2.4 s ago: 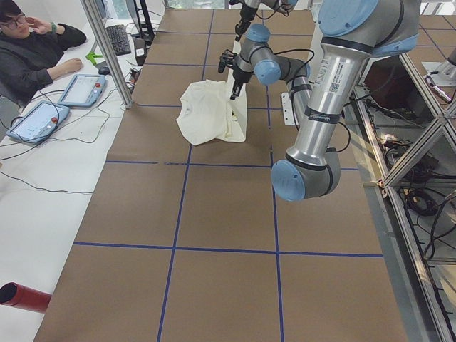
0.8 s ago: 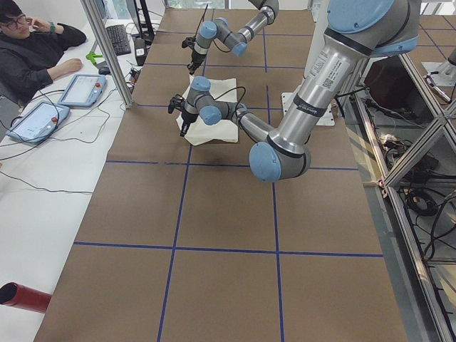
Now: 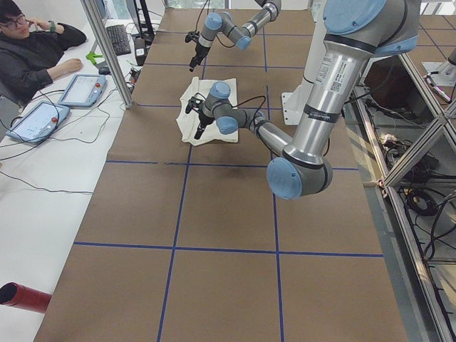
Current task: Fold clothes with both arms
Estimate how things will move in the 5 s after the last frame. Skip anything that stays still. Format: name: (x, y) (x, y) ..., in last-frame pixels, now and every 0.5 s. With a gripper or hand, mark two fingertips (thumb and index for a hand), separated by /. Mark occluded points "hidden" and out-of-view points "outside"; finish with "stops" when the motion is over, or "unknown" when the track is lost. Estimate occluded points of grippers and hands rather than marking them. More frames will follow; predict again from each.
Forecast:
cream shirt: (208, 112) (208, 112) (208, 112) (206, 113) (203, 115) (200, 116) (192, 118) (185, 120) stops
robot's left gripper: (196, 138)/(202, 126) (223, 143)/(226, 132) (234, 141)/(235, 135) (236, 143)/(237, 138) (235, 141)/(235, 141) (206, 148)/(206, 148) (159, 146)/(159, 146) (144, 142)/(145, 141) (146, 144)/(154, 134) stops
robot's right gripper: (192, 72)/(198, 65) (192, 71)/(199, 65) (192, 71)/(199, 65) (192, 71)/(199, 65) (192, 71)/(199, 65) (192, 71)/(199, 65) (192, 71)/(199, 65) (192, 72)/(199, 66) (193, 82)/(200, 77) (192, 94)/(199, 89) (194, 98)/(200, 93)

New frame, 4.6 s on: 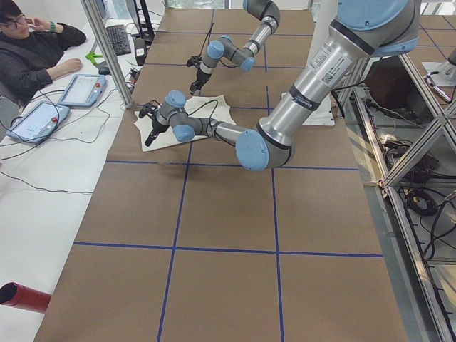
cream shirt: (185, 122) (185, 122) (185, 122) (186, 121) (187, 120) (192, 115) (199, 110) (203, 107) stops
robot's right gripper: (192, 94)/(199, 90) (194, 99)/(200, 94) (196, 100)/(201, 96) (198, 99)/(199, 98) (201, 96)/(201, 96) (215, 91)/(216, 90) (220, 85)/(220, 84) (232, 88)/(234, 82) (245, 95)/(242, 86) (243, 93)/(241, 89) (242, 93)/(241, 91)

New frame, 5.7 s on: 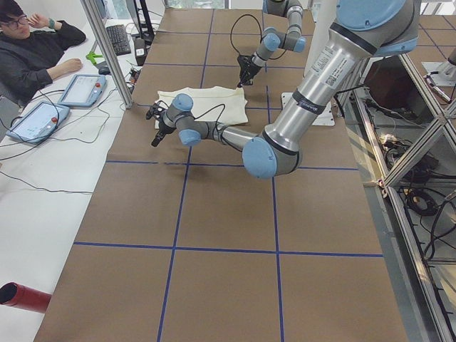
robot's left gripper: (154, 145)/(163, 133) (155, 145)/(163, 134) (156, 145)/(164, 133) (171, 135)/(178, 122) (211, 122)/(212, 106) (238, 123)/(235, 109) (242, 123)/(239, 113) (242, 123)/(240, 113) (246, 122)/(243, 113) (247, 121)/(244, 113) (245, 117)/(244, 116)
robot's right gripper: (239, 88)/(239, 88) (241, 84)/(241, 84) (244, 86)/(244, 83) (241, 84)/(243, 79) (232, 77)/(237, 75) (228, 74)/(233, 73) stops

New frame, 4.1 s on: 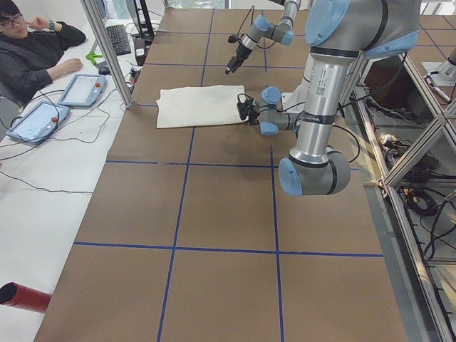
cream shirt: (201, 106) (201, 106) (200, 106) (200, 106) (200, 106) (200, 106) (200, 106) (200, 106) (203, 105) (208, 104) (225, 101)
robot's left gripper: (247, 122)/(244, 112) (246, 120)/(244, 113) (245, 116)/(244, 116) (245, 116)/(244, 115) (245, 116)/(245, 115) (245, 115)/(245, 115) (245, 115)/(245, 115) (245, 115)/(245, 115) (246, 115)/(245, 115) (248, 109)/(248, 108) (260, 88)/(260, 87)
robot's right gripper: (226, 75)/(232, 73) (226, 75)/(232, 73) (226, 76)/(232, 75) (226, 83)/(234, 81) (233, 89)/(241, 86) (235, 93)/(242, 89) (235, 94)/(242, 91) (233, 97)/(240, 93) (233, 95)/(235, 94) (236, 87)/(236, 87) (257, 69)/(257, 69)

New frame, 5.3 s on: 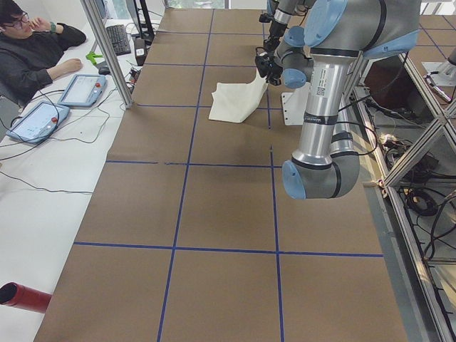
hand on the left: (31, 27)/(24, 23) (31, 28)/(24, 23) (31, 28)/(25, 23) (31, 29)/(26, 24) (34, 26)/(28, 22) (36, 23)/(30, 20) (39, 23)/(34, 21) (45, 28)/(40, 26) (48, 31)/(44, 29) stops
robot's left gripper: (266, 82)/(266, 82) (261, 86)/(261, 85) (249, 89)/(249, 89) (237, 97)/(237, 96) (228, 102)/(228, 101) (226, 105)/(225, 104) (225, 106)/(224, 106) (225, 108)/(225, 106) (225, 108)/(226, 94) stops
robot's right gripper: (265, 60)/(265, 60) (257, 65)/(257, 64) (244, 72)/(244, 72) (236, 78)/(237, 78) (235, 81)/(235, 80) (231, 84)/(232, 84) (228, 86)/(229, 86) (224, 88)/(227, 85) (225, 86)/(231, 79) (237, 92)/(240, 84) (234, 95)/(236, 85)

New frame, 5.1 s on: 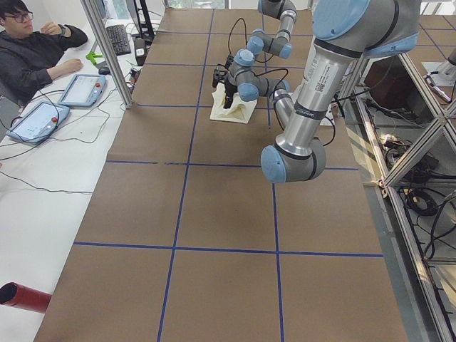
robot's left gripper: (225, 108)/(226, 94) (225, 108)/(227, 93) (226, 108)/(227, 94) (227, 108)/(228, 94) (227, 109)/(228, 94) (227, 109)/(228, 94) (228, 111)/(229, 97) (228, 112)/(230, 98) (229, 112)/(231, 98) (231, 113)/(233, 98) (236, 114)/(236, 99)
robot's right gripper: (231, 94)/(234, 84) (215, 87)/(219, 77) (204, 82)/(210, 73) (217, 89)/(221, 80) (218, 92)/(223, 84) (218, 91)/(221, 87) (219, 90)/(219, 90) (218, 90)/(218, 90) (214, 88)/(214, 88) (206, 84)/(210, 80) (203, 77)/(209, 70)

